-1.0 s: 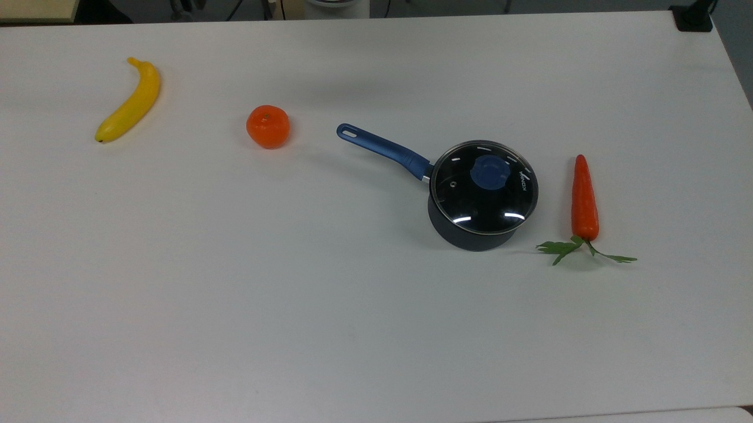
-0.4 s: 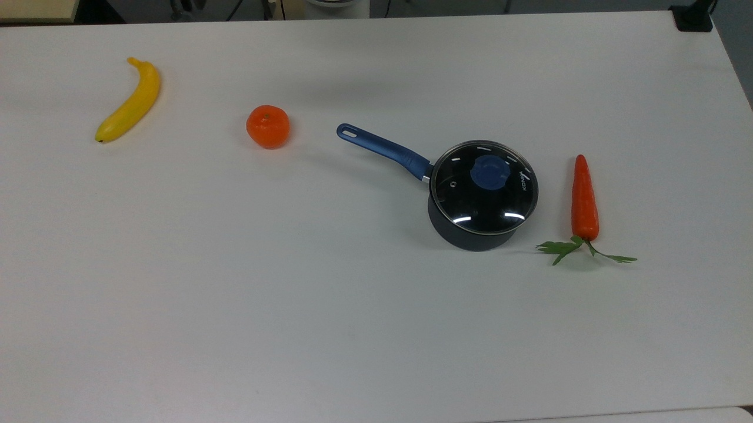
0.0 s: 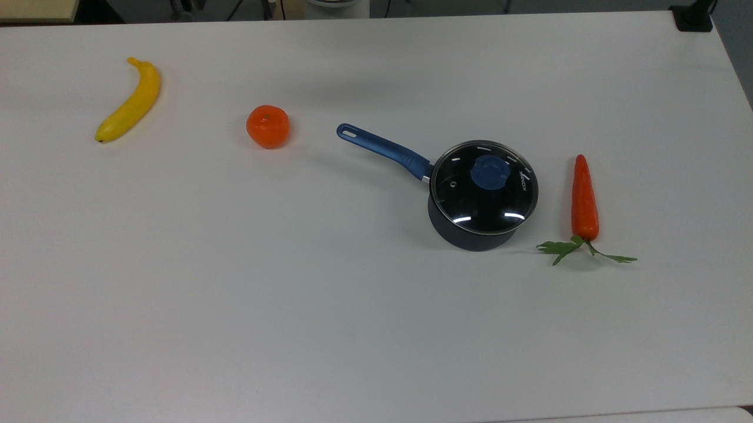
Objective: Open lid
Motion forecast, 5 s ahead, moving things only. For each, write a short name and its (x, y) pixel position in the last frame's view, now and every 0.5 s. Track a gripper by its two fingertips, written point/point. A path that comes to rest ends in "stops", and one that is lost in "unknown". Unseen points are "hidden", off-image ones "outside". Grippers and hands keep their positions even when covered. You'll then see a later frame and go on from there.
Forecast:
black two-finger gripper: (200, 8)/(269, 19) (200, 8)/(269, 19) (200, 8)/(269, 19) (200, 8)/(269, 19) (199, 7)/(268, 18) (201, 14)/(270, 25) (203, 50)/(270, 63) (217, 73)/(283, 87) (310, 111)/(375, 125) (392, 136)/(455, 150) (431, 136)/(494, 151)

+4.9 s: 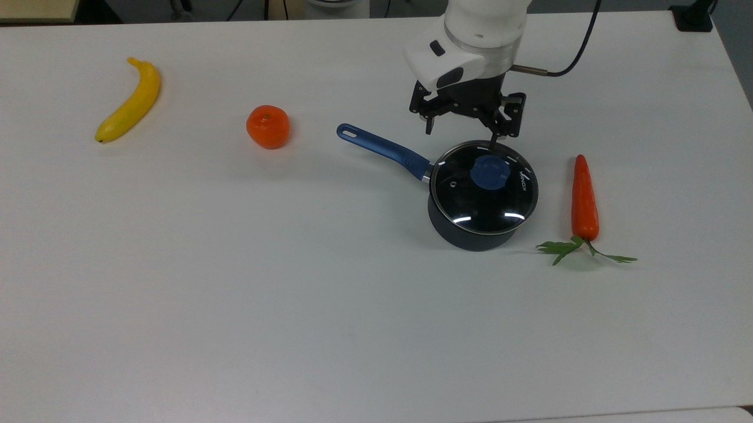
glass lid with blue knob: (484, 187) (484, 187) (484, 187) (482, 187) (479, 188) (477, 189) (390, 190) (280, 196) (278, 210) (280, 220) (281, 219)
black two-finger gripper: (428, 134)/(492, 148) (444, 150)/(508, 166) (452, 162)/(515, 178) (459, 167)/(512, 181) (465, 168)/(508, 180) (463, 166)/(504, 178) (372, 166)/(412, 182) (258, 177)/(294, 196) (257, 193)/(292, 210) (259, 203)/(293, 220) (258, 202)/(295, 220)

